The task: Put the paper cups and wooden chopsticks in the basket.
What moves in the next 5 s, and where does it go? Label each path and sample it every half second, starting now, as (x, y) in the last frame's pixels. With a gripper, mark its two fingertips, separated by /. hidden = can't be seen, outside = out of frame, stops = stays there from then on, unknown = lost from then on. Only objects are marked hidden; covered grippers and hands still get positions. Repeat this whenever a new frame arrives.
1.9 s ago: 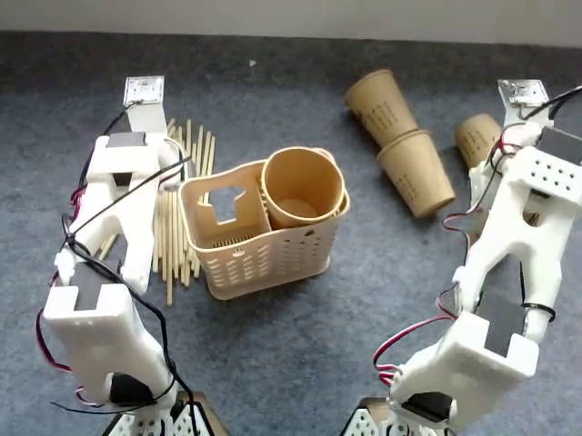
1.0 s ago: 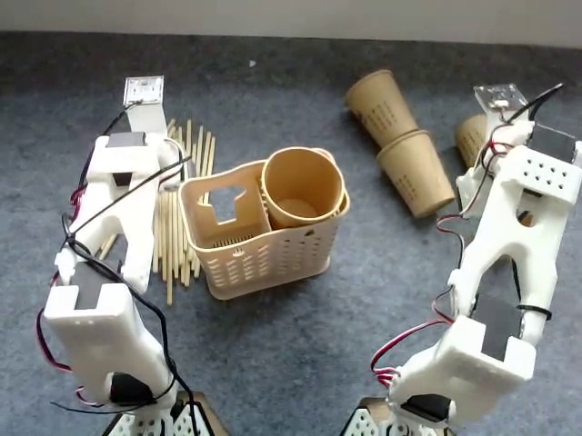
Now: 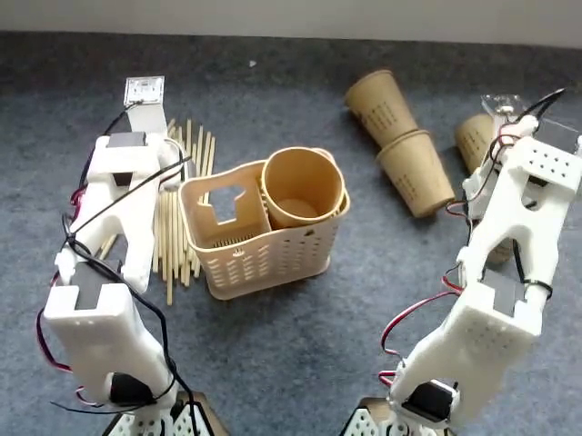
brown paper cup: (498, 231) (494, 231) (494, 231) (492, 228) (505, 207) (518, 186) (508, 180) (496, 177) (496, 177) (496, 177) (496, 171)
few wooden chopsticks: (136, 191) (136, 191) (136, 191) (125, 191) (128, 157) (130, 123) (154, 89) (193, 73) (240, 91) (250, 138) (252, 180)
wooden chopstick: hidden hidden (142, 193) (133, 194) (130, 162) (127, 129) hidden hidden (221, 332) (204, 355) (201, 358)
wooden chopstick: (133, 189) (133, 189) (133, 189) (120, 191) (115, 172) (109, 153) hidden hidden (107, 154) stops
left gripper: (150, 186)/(185, 180) (145, 186)/(182, 180) (115, 163)/(156, 162) (121, 186)/(145, 183) (123, 154)/(141, 154) (125, 123)/(136, 124) (155, 71)/(172, 73) (202, 32)/(227, 34) (246, 51)/(268, 54) (250, 75)/(273, 78) (189, 58)/(219, 56)
right gripper: (484, 223)/(526, 229) (478, 233)/(517, 241) (478, 233)/(517, 241) (484, 231)/(505, 236) (496, 205)/(513, 210) (507, 180)/(522, 183) (494, 174)/(509, 177) (480, 171)/(495, 173) (480, 171)/(495, 173) (480, 171)/(495, 173) (482, 164)/(497, 166)

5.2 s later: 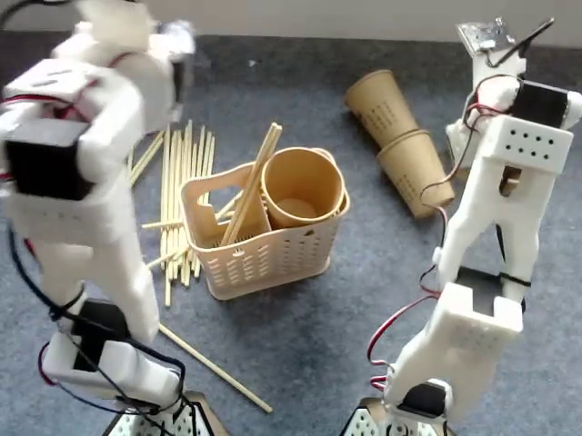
brown paper cup: (496, 166) (450, 157) (404, 147) (384, 144) (352, 164) (311, 183) (298, 180) (298, 181) (299, 187) stops
left gripper: (145, 38)/(180, 35) (134, 90)/(164, 88) (123, 143)/(147, 140) (121, 164)/(143, 163) (123, 165)/(145, 163) (123, 165)/(145, 163) (125, 167)/(148, 165) (126, 168)/(150, 166) (126, 168)/(150, 166) (128, 170)/(151, 168) (129, 173)/(152, 170)
right gripper: (484, 159)/(498, 162) (443, 151)/(458, 150) (403, 142)/(418, 139) (394, 140)/(410, 135) (364, 161)/(379, 154) (318, 179)/(332, 171) (342, 163)/(387, 145) (399, 152)/(456, 135) (454, 150)/(497, 149) (494, 163)/(527, 172) (511, 167)/(542, 178)

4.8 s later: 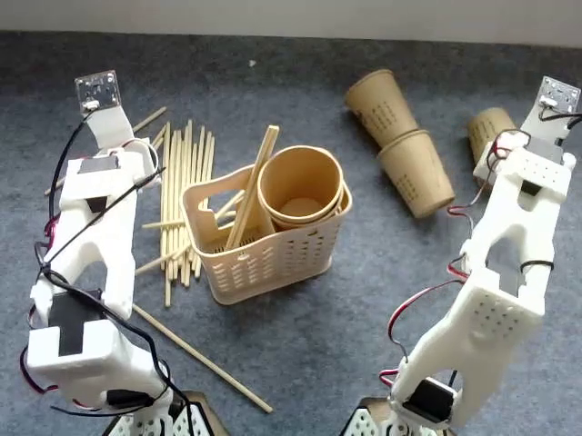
brown paper cup: (501, 149) (491, 145) (485, 142) (483, 143) (482, 144) hidden hidden (488, 135) (471, 130) (429, 139) (396, 197)
brown paper cup: (416, 173) (416, 173) (416, 173) (416, 173) (416, 173) (416, 173) (416, 173) (416, 173) (397, 186) (387, 194) (387, 194)
right gripper: (511, 177)/(541, 189) (511, 153)/(542, 163) (503, 140)/(536, 148) (488, 145)/(522, 150) (477, 146)/(510, 150) (467, 145)/(498, 148) (470, 150)/(499, 155) (472, 155)/(499, 161) (481, 146)/(498, 150) (452, 150)/(464, 152) (424, 204)/(436, 205)

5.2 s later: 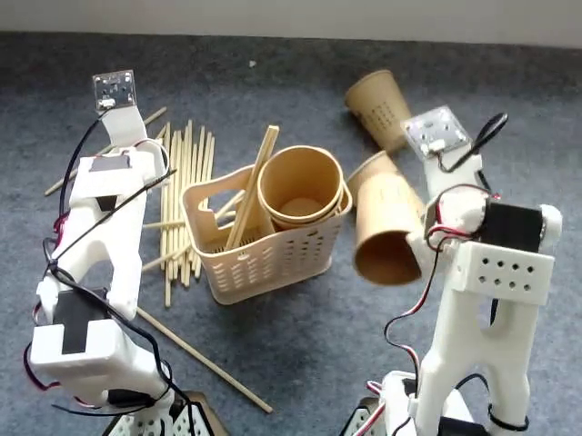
brown paper cup: (389, 231) (426, 311) (425, 305) (422, 302) (417, 266) (417, 263) (409, 250) (366, 213) (323, 175) (311, 177) (299, 179)
right gripper: (420, 236)/(432, 237) (452, 304)/(462, 309) (454, 300)/(465, 305) (435, 286)/(450, 290) (442, 256)/(459, 260) (438, 263)/(453, 268) (435, 251)/(446, 254) (398, 207)/(410, 208) (362, 163)/(374, 162) (367, 161)/(412, 146) (372, 159)/(450, 130)

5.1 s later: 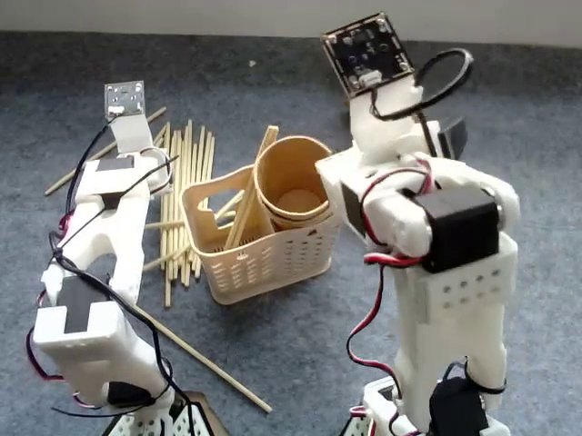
brown paper cup: hidden hidden (388, 195) (407, 199) (417, 196) (410, 182) (406, 176) (406, 176) (406, 176) (383, 205) (372, 217)
right gripper: (373, 158)/(457, 127) (399, 180)/(482, 166) (426, 203)/(506, 206) (436, 221)/(513, 236) (439, 223)/(514, 240) (436, 203)/(514, 209) (436, 191)/(514, 192) (431, 191)/(507, 190) (416, 200)/(491, 196) (465, 241)/(537, 258) (438, 230)/(515, 236)

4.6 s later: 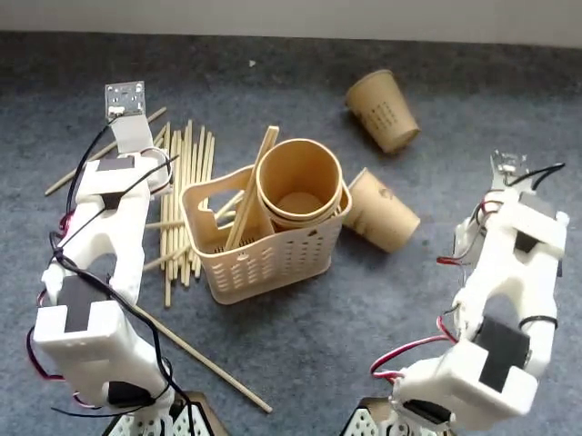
brown paper cup: (378, 211) (370, 219) (372, 215) (388, 223) (405, 232) (421, 240) (421, 240) (398, 224) (370, 203) (345, 186) (332, 179)
right gripper: (475, 250)/(546, 270) (429, 225)/(507, 227) (424, 225)/(500, 235) (442, 222)/(522, 235) (460, 219)/(544, 234) (477, 216)/(566, 233) (440, 242)/(500, 251) (420, 224)/(462, 228) (404, 195)/(432, 195) (388, 172)/(404, 167) (371, 168)/(389, 163)

